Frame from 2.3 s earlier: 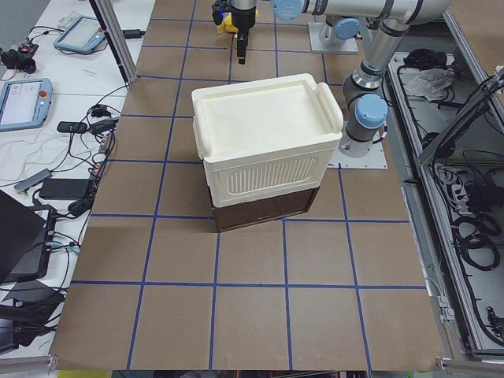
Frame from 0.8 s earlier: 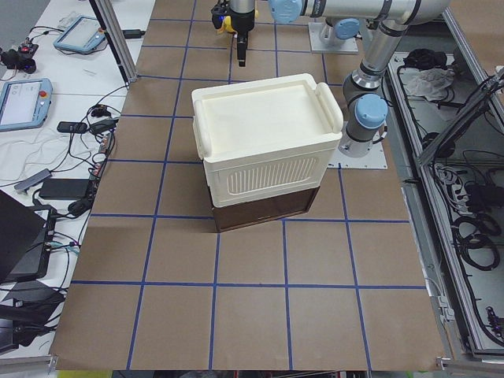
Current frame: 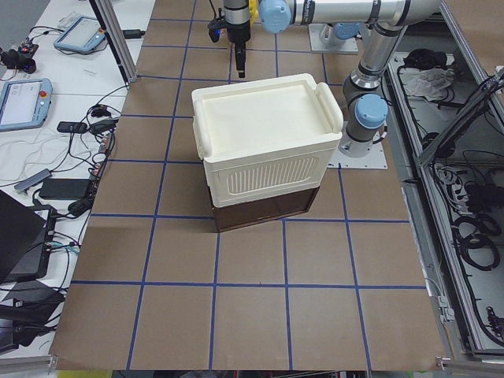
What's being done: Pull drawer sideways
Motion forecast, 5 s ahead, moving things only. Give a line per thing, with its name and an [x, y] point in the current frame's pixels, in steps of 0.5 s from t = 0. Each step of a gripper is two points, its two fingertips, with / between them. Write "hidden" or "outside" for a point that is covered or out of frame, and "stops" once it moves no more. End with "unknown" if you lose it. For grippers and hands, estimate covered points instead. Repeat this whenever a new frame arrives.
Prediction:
black gripper: [242, 77]/[241, 71] [238, 88]/[237, 82] [237, 100]/[236, 93] [236, 111]/[235, 105] [236, 120]/[235, 113] [236, 123]/[235, 117] [236, 127]/[235, 120] [237, 128]/[236, 121] stops

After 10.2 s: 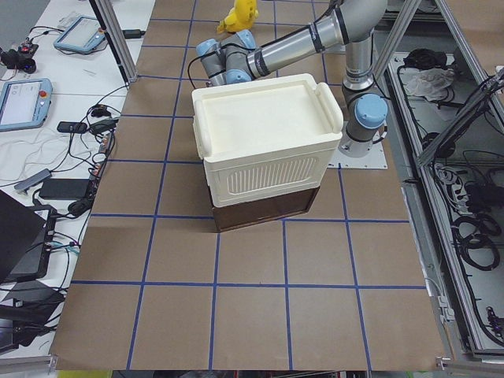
black gripper: [238, 126]/[237, 120] [238, 123]/[237, 116] [237, 119]/[237, 113] [237, 117]/[236, 110] [237, 114]/[236, 108] [236, 112]/[236, 105] [236, 109]/[235, 103] [236, 106]/[235, 100] [236, 103]/[235, 96] [236, 96]/[235, 89] [235, 87]/[235, 81]

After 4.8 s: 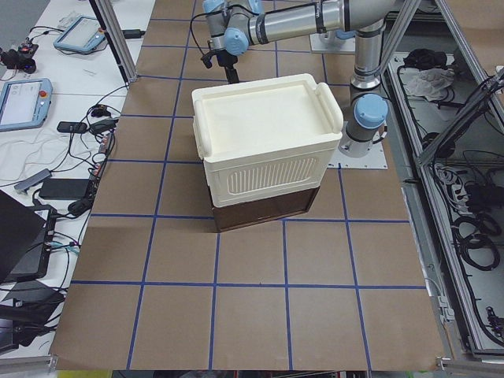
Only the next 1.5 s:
black gripper: [235, 91]/[235, 85] [235, 80]/[234, 74] [234, 69]/[234, 63] [239, 64]/[239, 58]

